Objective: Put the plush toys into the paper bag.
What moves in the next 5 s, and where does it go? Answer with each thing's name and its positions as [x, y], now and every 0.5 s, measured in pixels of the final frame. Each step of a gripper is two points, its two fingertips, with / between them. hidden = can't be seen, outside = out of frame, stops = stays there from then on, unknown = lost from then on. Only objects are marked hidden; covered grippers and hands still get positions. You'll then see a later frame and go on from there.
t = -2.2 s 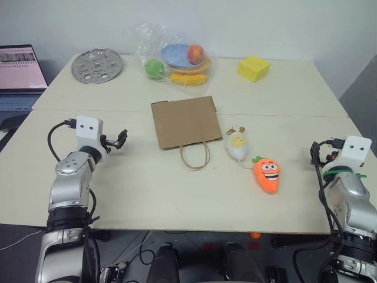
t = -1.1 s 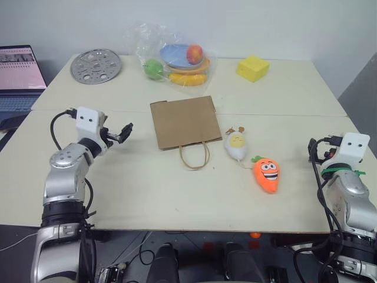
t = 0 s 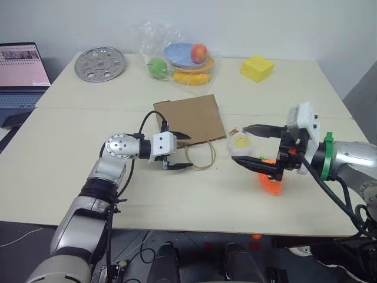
brown paper bag: [190, 121] [190, 121] [190, 121] [191, 120] [193, 116] [188, 118] [176, 122] [167, 119] stops
left gripper: [191, 138]/[194, 165] [196, 140]/[197, 162] [201, 145]/[202, 159] [205, 139]/[205, 148] [203, 104]/[204, 107] [198, 98]/[198, 100] [170, 64]/[171, 67] [151, 31]/[152, 34] [150, 47]/[151, 50] [162, 67]/[163, 69] [171, 73]/[172, 75]
right gripper: [232, 157]/[242, 129] [235, 156]/[249, 129] [238, 156]/[252, 130] [238, 154]/[254, 129] [227, 141]/[243, 123] [200, 121]/[204, 118] [188, 139]/[192, 136] [183, 147]/[188, 144] [185, 146]/[190, 142] [183, 138]/[196, 129] [227, 156]/[249, 145]

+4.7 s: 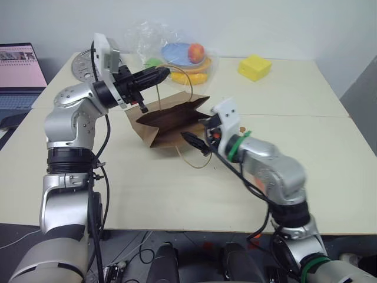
orange carrot plush toy: [267, 174] [266, 173] [263, 173] [264, 171] [229, 120] [190, 125] [168, 123] [165, 129] stops
white and yellow egg plush toy: [237, 144] [237, 144] [237, 144] [237, 144] [237, 144] hidden hidden hidden hidden [236, 144] [231, 136]
left gripper: [168, 70]/[170, 72] [172, 75]/[173, 77] [173, 76]/[174, 79] [172, 76]/[173, 78] [174, 76]/[176, 78] [177, 75]/[178, 77] [180, 75]/[181, 78] [181, 77]/[182, 79] [182, 78]/[183, 80] [180, 78]/[181, 81] [178, 77]/[179, 80]
right gripper: [181, 133]/[199, 120] [257, 171]/[282, 161] [260, 188]/[280, 181] [269, 184]/[277, 178] [239, 133]/[244, 126] [199, 134]/[204, 127] [176, 130]/[180, 123] [181, 126]/[195, 110] [200, 129]/[222, 115] [223, 151]/[243, 142] [231, 149]/[240, 144]

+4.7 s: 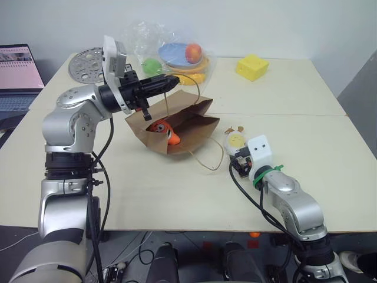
brown paper bag: [171, 122] [171, 122] [171, 121] [170, 120] [165, 116] [168, 120] [170, 120] [171, 120] [173, 121] [179, 127] [179, 131]
orange carrot plush toy: [164, 131] [163, 131] [163, 130] [163, 130] [162, 127] [165, 130] [165, 130] [165, 131] [167, 133] [176, 143] [176, 148]
white and yellow egg plush toy: [236, 144] [227, 130] [216, 121] [195, 125] [174, 117] [181, 123] [181, 124] [182, 124] [183, 124] [187, 124] [186, 127]
left gripper: [178, 78]/[180, 80] [177, 77]/[178, 80] [176, 77]/[177, 79] [177, 77]/[178, 79] [180, 79]/[182, 81] [181, 79]/[183, 81] [181, 79]/[182, 82] [180, 79]/[181, 82] [178, 79]/[179, 81] [174, 74]/[175, 77] [166, 77]/[171, 82]
right gripper: [232, 157]/[242, 152] [231, 144]/[239, 138] [226, 135]/[232, 129] [203, 135]/[209, 129] [181, 125]/[186, 117] [184, 123]/[197, 104] [194, 139]/[203, 124] [204, 155]/[210, 144] [210, 158]/[214, 152] [204, 112]/[206, 107] [200, 100]/[204, 92]

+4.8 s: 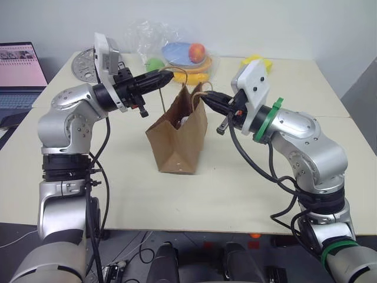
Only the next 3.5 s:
brown paper bag: [179, 131] [178, 132] [178, 133] [182, 133] [184, 134] [184, 134] [184, 132] [212, 145]
orange carrot plush toy: [176, 148] [175, 149] [174, 149] [178, 149] [180, 150] [180, 150] [179, 148] [199, 157]
left gripper: [173, 73]/[174, 75] [155, 83]/[167, 92] [138, 94]/[160, 109] [142, 130]/[166, 144] [161, 137]/[187, 151] [169, 135]/[192, 144] [169, 134]/[177, 137] [189, 137]/[190, 139]
right gripper: [200, 97]/[203, 93] [199, 106]/[206, 90] [198, 115]/[210, 88] [201, 124]/[209, 88] [203, 127]/[209, 86] [205, 124]/[213, 85] [208, 123]/[217, 85] [246, 99]/[255, 61]

